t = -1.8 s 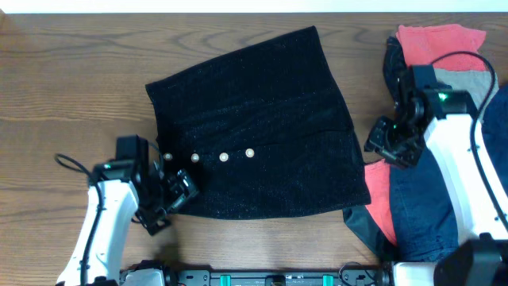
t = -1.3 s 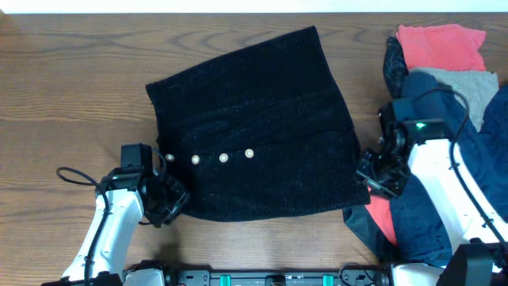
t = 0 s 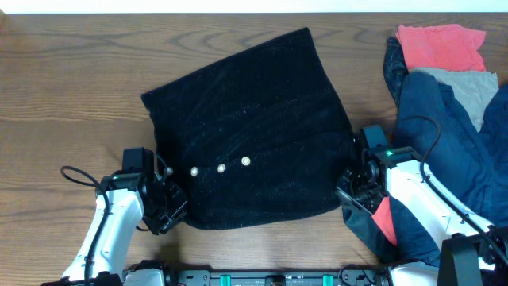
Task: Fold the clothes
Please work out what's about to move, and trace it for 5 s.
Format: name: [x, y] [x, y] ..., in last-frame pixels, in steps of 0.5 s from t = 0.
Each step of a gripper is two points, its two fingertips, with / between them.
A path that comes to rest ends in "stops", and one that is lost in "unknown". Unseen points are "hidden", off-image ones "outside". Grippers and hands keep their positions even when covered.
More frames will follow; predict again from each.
black buttoned garment: [253, 141] [247, 126] [242, 105] [247, 101] [242, 96] [236, 95] [236, 95] [236, 98] [242, 112] [251, 127] [252, 127]
robot's left gripper: [185, 215]/[187, 214] [184, 215]/[186, 214] [178, 155]/[179, 154] [172, 124]/[173, 123] [148, 115]/[159, 98] [141, 127]/[153, 99] [156, 138]/[173, 115] [165, 146]/[183, 129] [171, 171]/[182, 160] [148, 170]/[164, 152] [150, 168]/[166, 150]
robot's right gripper: [342, 201]/[343, 201] [345, 149]/[345, 149] [340, 73]/[340, 73] [328, 49]/[328, 49] [282, 25]/[290, 25] [280, 62]/[313, 58] [322, 72]/[353, 74] [307, 87]/[328, 87] [330, 141]/[330, 141] [320, 139]/[335, 140] [324, 85]/[352, 84]

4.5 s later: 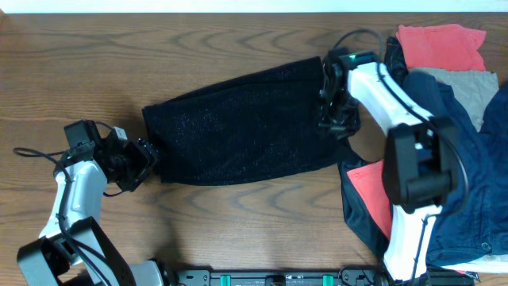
black buttoned garment: [252, 127] [252, 127] [254, 123] [258, 117] [259, 113] [257, 114] [257, 114] [258, 114] [256, 119] [245, 131] [233, 139]
robot's left gripper: [148, 169]/[164, 151] [150, 168]/[166, 150] [150, 169]/[166, 150] [150, 169]/[166, 151] [150, 170]/[166, 152] [149, 175]/[170, 153] [148, 162]/[172, 144] [165, 147]/[190, 137] [181, 160]/[182, 159] [173, 159]/[174, 158] [170, 158]/[172, 157]
robot's right gripper: [317, 134]/[338, 136] [324, 85]/[350, 85] [320, 89]/[330, 89] [327, 67]/[327, 67] [307, 38]/[307, 38] [297, 49]/[329, 46] [329, 62]/[365, 64] [322, 84]/[357, 85] [321, 92]/[321, 92] [254, 145]/[254, 145] [230, 170]/[230, 170]

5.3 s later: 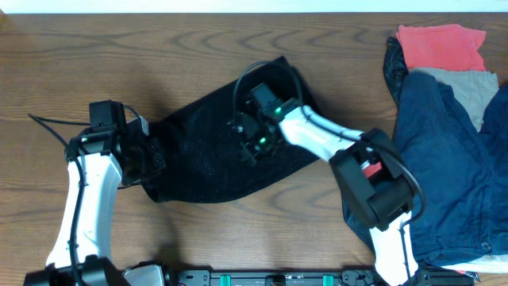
black buttoned garment: [233, 139] [238, 141] [240, 140] [242, 139] [245, 136] [240, 140] [234, 144] [226, 148] [218, 153] [225, 153] [232, 153]
robot's left gripper: [162, 165]/[164, 164] [141, 191]/[174, 172] [136, 190]/[167, 168] [149, 187]/[173, 170] [164, 171]/[171, 168] [156, 174]/[163, 170] [147, 164]/[154, 161] [149, 158]/[155, 154] [149, 155]/[155, 152] [172, 147]/[178, 144] [228, 139]/[234, 138]
robot's right gripper: [242, 161]/[243, 161] [270, 137]/[273, 136] [274, 137]/[276, 135] [278, 139]/[281, 138] [293, 133]/[296, 132] [283, 104]/[283, 104] [227, 147]/[227, 147] [193, 175]/[193, 174] [269, 102]/[270, 102] [285, 137]/[286, 136] [270, 147]/[271, 147]

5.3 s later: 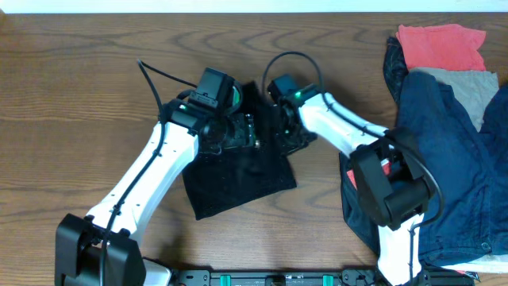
black buttoned garment: [236, 153] [236, 153] [236, 153] [239, 161] [240, 163] [239, 163] [238, 163] [185, 145] [146, 131] stops
robot's left gripper: [227, 139]/[255, 136] [183, 92]/[215, 87] [189, 123]/[218, 117] [183, 166]/[214, 157] [184, 134]/[219, 130] [187, 138]/[220, 142] [205, 144]/[212, 145] [130, 129]/[133, 128] [82, 117]/[109, 105] [177, 107]/[204, 107] [199, 138]/[224, 138]
robot's right gripper: [287, 150]/[291, 149] [316, 94]/[319, 93] [258, 164]/[260, 163] [279, 139]/[285, 136] [288, 128]/[299, 123] [289, 130]/[301, 124] [291, 132]/[301, 127] [310, 112]/[324, 107] [314, 118]/[331, 112] [323, 119]/[341, 115] [323, 121]/[341, 117]

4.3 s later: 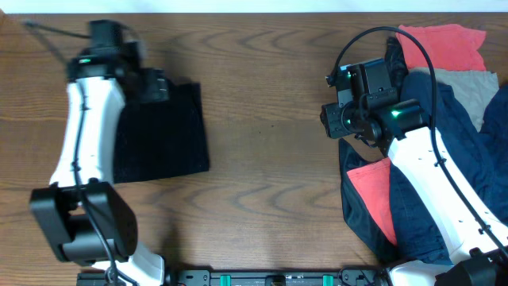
black buttoned garment: [146, 131] [146, 131] [130, 130] [73, 131] stops
robot's left gripper: [136, 95]/[165, 90] [204, 130]/[229, 132] [167, 132]/[194, 130] [116, 138]/[145, 128] [164, 123]/[200, 124] [157, 158]/[197, 155] [142, 170]/[186, 171] [138, 173]/[183, 175] stops
robot's right gripper: [322, 117]/[340, 113] [323, 120]/[341, 116] [324, 123]/[342, 119] [324, 124]/[343, 120] [342, 129]/[382, 128] [364, 134]/[405, 136] [381, 161]/[430, 158] [380, 184]/[428, 181] [379, 189]/[427, 187] [386, 195]/[438, 192] [383, 166]/[437, 159]

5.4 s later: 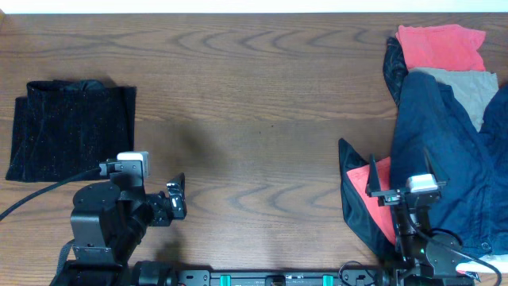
robot's left gripper: [139, 174]/[184, 175] [139, 174]/[184, 175] [139, 174]/[184, 175] [139, 174]/[184, 175] [139, 174]/[184, 175] [139, 174]/[184, 175] [139, 174]/[184, 175] [139, 174]/[184, 175] [139, 174]/[184, 175] [139, 174]/[184, 175] [131, 182]/[176, 181]
robot's right gripper: [372, 154]/[422, 147] [359, 164]/[403, 154] stops

